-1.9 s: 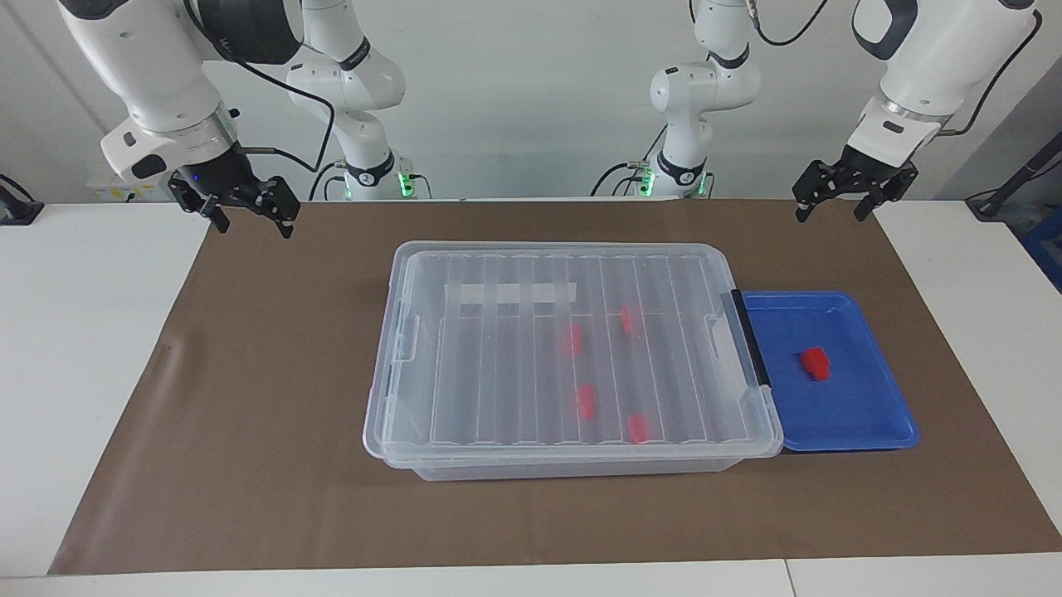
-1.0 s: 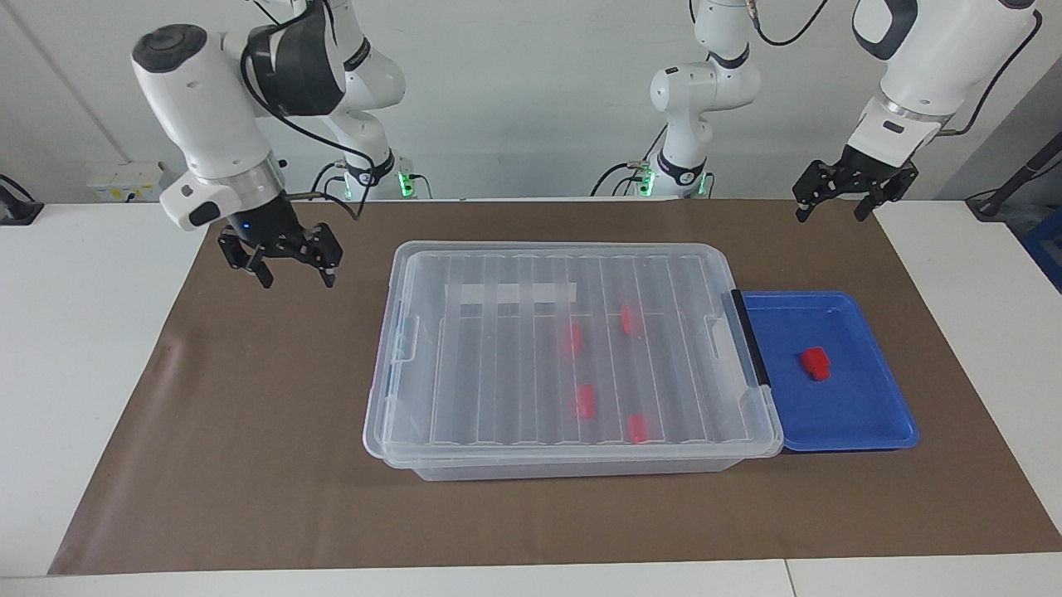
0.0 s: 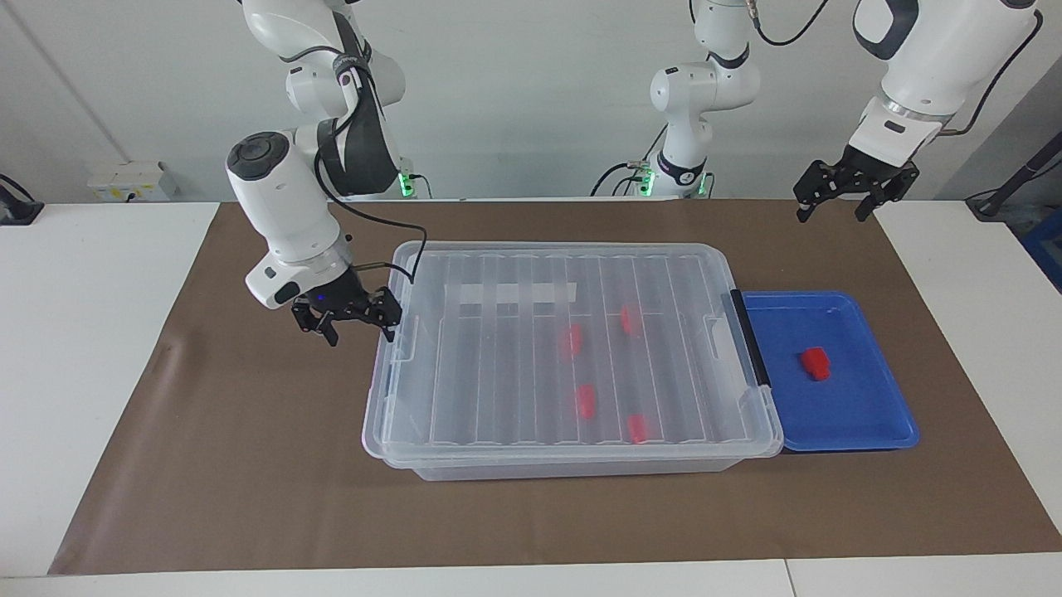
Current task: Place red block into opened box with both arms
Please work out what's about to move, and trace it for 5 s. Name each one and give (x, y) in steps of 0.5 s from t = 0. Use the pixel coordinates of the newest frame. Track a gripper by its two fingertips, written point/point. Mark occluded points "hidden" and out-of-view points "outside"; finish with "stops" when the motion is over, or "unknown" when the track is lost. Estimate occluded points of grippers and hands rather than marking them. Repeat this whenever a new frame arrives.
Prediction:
clear plastic box lid: (568, 347) (552, 345) (539, 345) (511, 346) (494, 347) (468, 347) (456, 347) (443, 345) (438, 345) stops
red block: (815, 362) (815, 362) (815, 362) (815, 362) (815, 362) (815, 362) (815, 362) (815, 362) (815, 362) (818, 360) (843, 332)
robot's left gripper: (806, 217)/(860, 215) (806, 219)/(860, 217) (806, 227)/(859, 225) (815, 245)/(868, 241) (819, 274)/(868, 268) (817, 314)/(862, 308) (811, 332)/(854, 325) (799, 356)/(839, 349) (795, 358)/(833, 351) (805, 359)/(819, 356) (832, 325)/(848, 322)
robot's right gripper: (337, 343)/(389, 340) (325, 346)/(379, 343) (310, 345)/(365, 344) (280, 348)/(336, 346) (262, 349)/(319, 346) (239, 350)/(297, 346) (223, 348)/(281, 346) (213, 345)/(271, 343) (212, 344)/(270, 343) stops

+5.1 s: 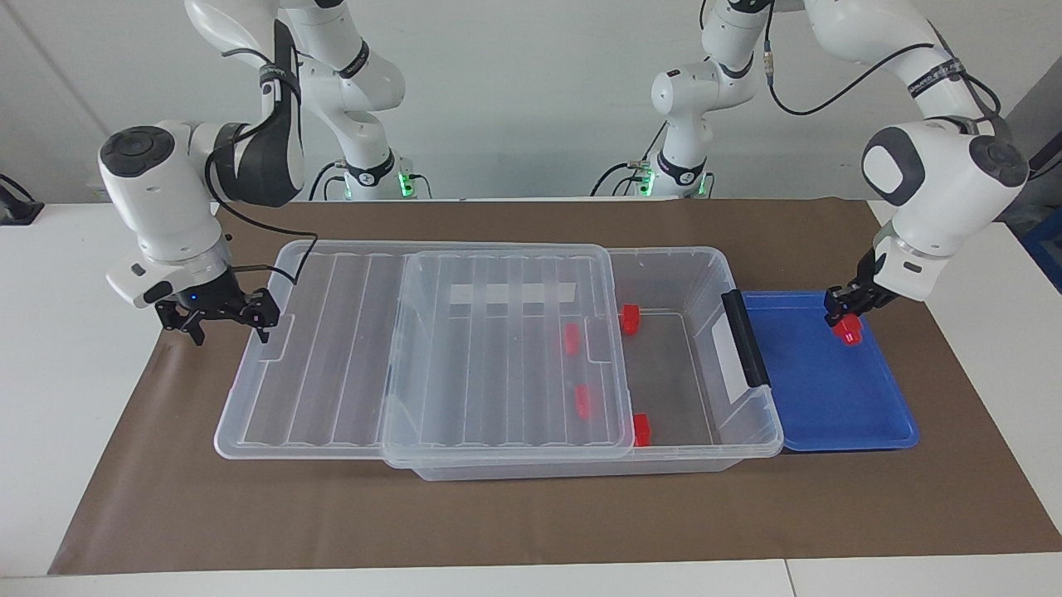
red block: (846, 328) (805, 301) (740, 318) (691, 328) (677, 346) (662, 364) stops
robot's left gripper: (832, 319)/(847, 315) (767, 294)/(782, 287) (723, 313)/(737, 307) (677, 326)/(692, 320) (666, 341)/(681, 336) (650, 362)/(665, 359) (648, 368)/(664, 364) (644, 368)/(683, 354) (666, 331)/(708, 313) (723, 301)/(765, 277) (798, 249)/(847, 229)
robot's right gripper: (202, 339)/(263, 338) (190, 289)/(253, 291) (189, 232)/(249, 238) (195, 233)/(255, 239) (201, 233)/(261, 239) (202, 233)/(262, 238) (202, 233)/(262, 238) (214, 234)/(272, 237) (218, 234)/(274, 240) (218, 235)/(274, 240) (217, 260)/(235, 260)

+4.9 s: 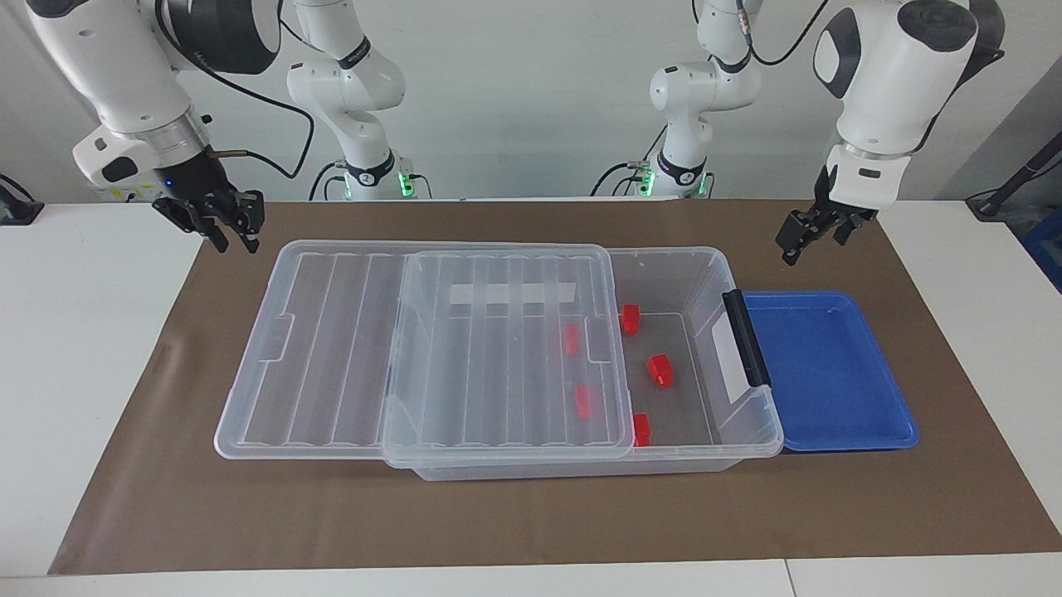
clear plastic box lid: (433, 345) (433, 345) (433, 345) (450, 345) (485, 345) (520, 345) (549, 345) (560, 345) stops
robot's left gripper: (791, 261)/(838, 242) (819, 241)/(872, 225) (800, 240)/(852, 231) stops
robot's right gripper: (224, 248)/(255, 249) (198, 308)/(199, 308) (223, 352)/(223, 352) (260, 357)/(260, 356) (304, 356)/(304, 356) (342, 353)/(342, 353) (362, 350)/(363, 350) (379, 347)/(379, 347) (359, 350)/(359, 350) (276, 303)/(310, 301) (221, 224)/(280, 227)

